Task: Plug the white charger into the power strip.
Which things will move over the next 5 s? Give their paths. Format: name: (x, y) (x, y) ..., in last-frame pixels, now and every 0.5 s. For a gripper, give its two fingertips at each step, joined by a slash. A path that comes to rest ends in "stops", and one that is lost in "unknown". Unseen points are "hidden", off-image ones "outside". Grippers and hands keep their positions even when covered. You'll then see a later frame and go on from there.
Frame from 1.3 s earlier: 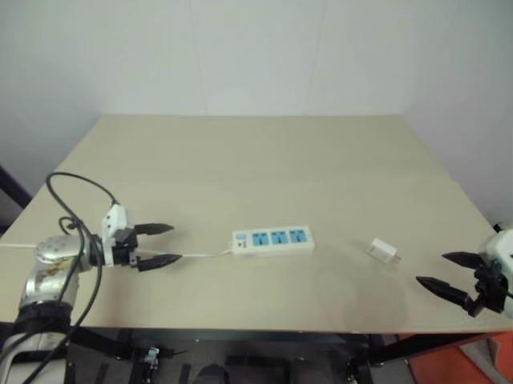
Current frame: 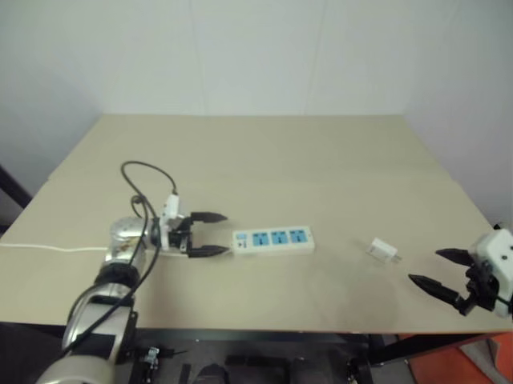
white charger: (384, 251) (384, 251) (384, 251) (384, 251) (384, 251) (386, 252) (387, 254) (386, 251) (375, 241) (339, 216) (308, 223)
white power strip with blue sockets: (273, 242) (273, 242) (273, 242) (272, 239) (273, 242) (276, 247) (277, 250) stops
left gripper: (228, 218)/(230, 249) (239, 228)/(241, 259) (247, 228)/(250, 257) (246, 227)/(254, 254) (246, 229)/(255, 256) (249, 232)/(255, 260) (252, 234)/(256, 262) stops
right gripper: (434, 252)/(408, 275) (440, 257)/(411, 282) (446, 258)/(415, 282) (447, 260)/(415, 284) (424, 242)/(397, 265) (393, 234)/(374, 253) (374, 239)/(360, 252) (375, 242)/(361, 255) (366, 231)/(354, 242) (331, 207)/(324, 215) (301, 213)/(294, 222)

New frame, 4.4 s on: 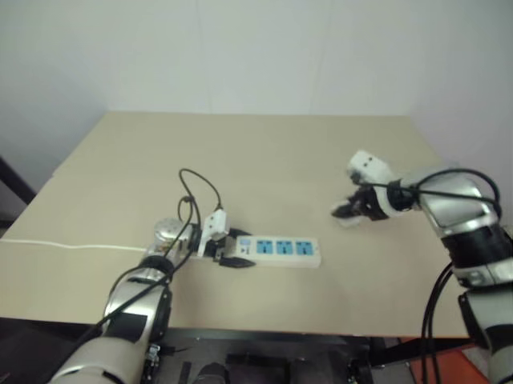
white charger: (345, 214) (314, 221) (283, 228) (264, 232) (266, 232) (268, 236) (271, 241) (270, 243) stops
left gripper: (252, 234)/(256, 264) (252, 236)/(256, 265) (252, 237)/(256, 266) (252, 238)/(256, 267) (253, 239)/(256, 268) (255, 240)/(257, 269) (257, 241)/(259, 270) (257, 242)/(259, 271) (255, 242)/(257, 272) (254, 242)/(255, 272) (227, 237)/(227, 266)
right gripper: (337, 206)/(330, 214) (307, 212)/(300, 221) (277, 218)/(270, 228) (260, 221)/(253, 232) (262, 221)/(255, 232) (264, 224)/(258, 236) (267, 229)/(261, 241) (265, 231)/(260, 245) (266, 230)/(261, 249) (280, 227)/(274, 253) (335, 231)/(326, 258)

